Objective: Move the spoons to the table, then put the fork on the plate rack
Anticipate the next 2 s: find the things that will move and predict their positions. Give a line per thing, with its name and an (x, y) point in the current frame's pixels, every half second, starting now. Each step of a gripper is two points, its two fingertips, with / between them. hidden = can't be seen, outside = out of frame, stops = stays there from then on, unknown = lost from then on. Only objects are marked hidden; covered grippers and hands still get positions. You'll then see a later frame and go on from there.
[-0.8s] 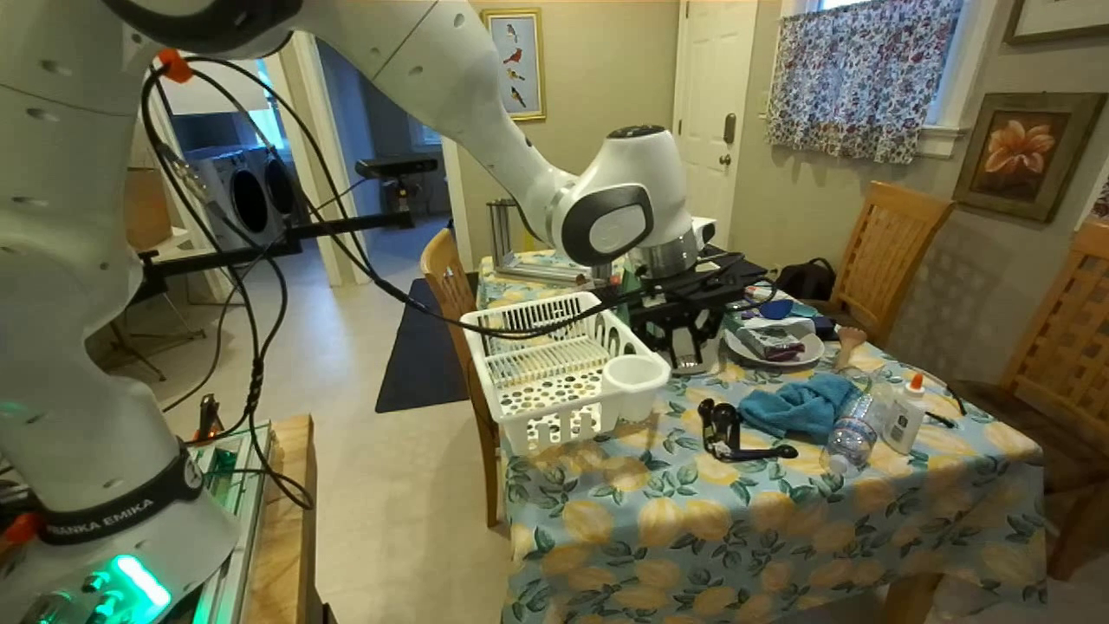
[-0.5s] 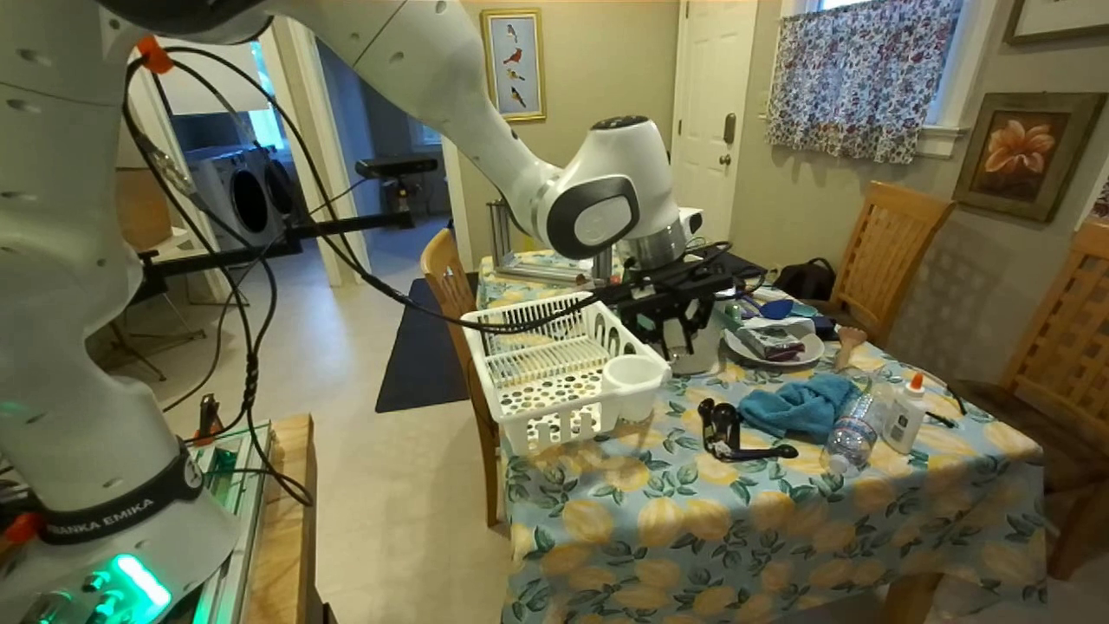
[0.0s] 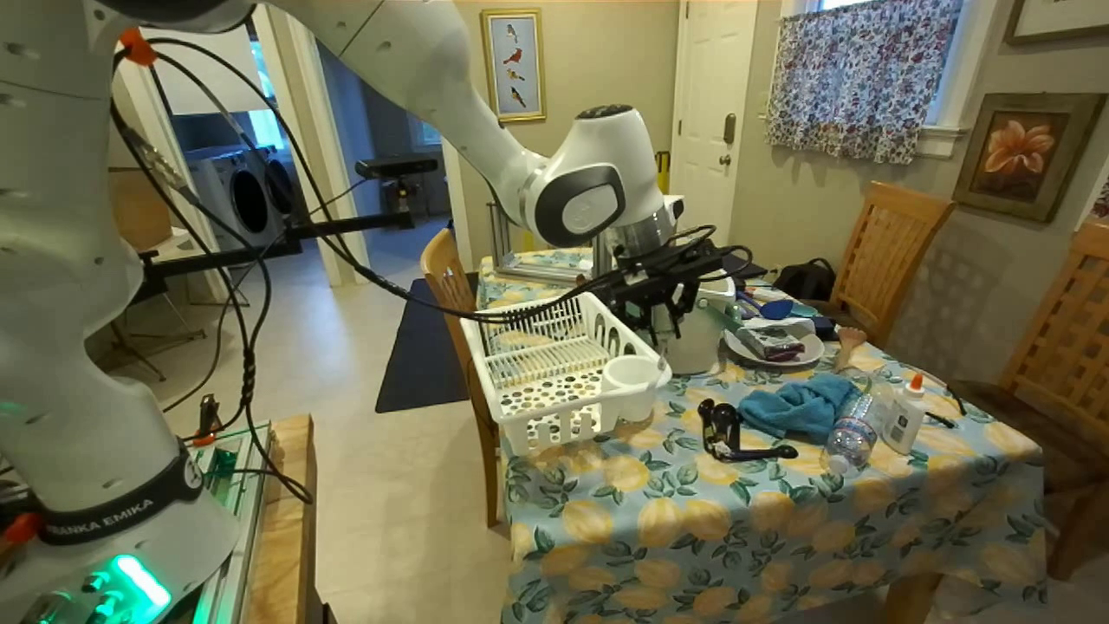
metal fork: (664, 340) (647, 350) (636, 355) stops
gripper: (676, 335)/(657, 342) (657, 325)/(640, 332) (644, 335)/(628, 341) (654, 341)/(633, 348) (678, 327)/(628, 334)

